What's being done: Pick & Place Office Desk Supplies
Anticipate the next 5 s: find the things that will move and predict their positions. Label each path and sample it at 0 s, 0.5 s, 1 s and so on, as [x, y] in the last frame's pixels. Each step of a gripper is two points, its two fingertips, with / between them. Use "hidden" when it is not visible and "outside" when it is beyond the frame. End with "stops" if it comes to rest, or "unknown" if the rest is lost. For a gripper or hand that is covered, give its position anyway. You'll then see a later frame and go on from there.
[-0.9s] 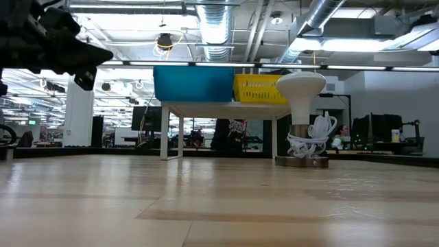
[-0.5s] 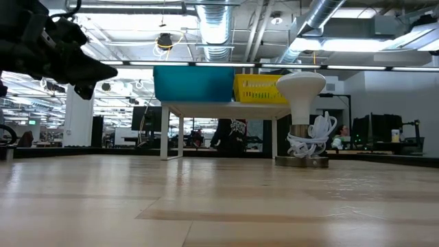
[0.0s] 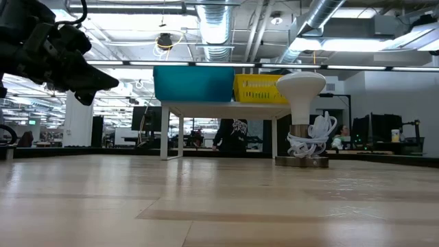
robot's right gripper: outside outside outside [351, 22]/[351, 22] [370, 42]/[370, 42] [361, 57]/[361, 57] [359, 61]/[359, 61] stops

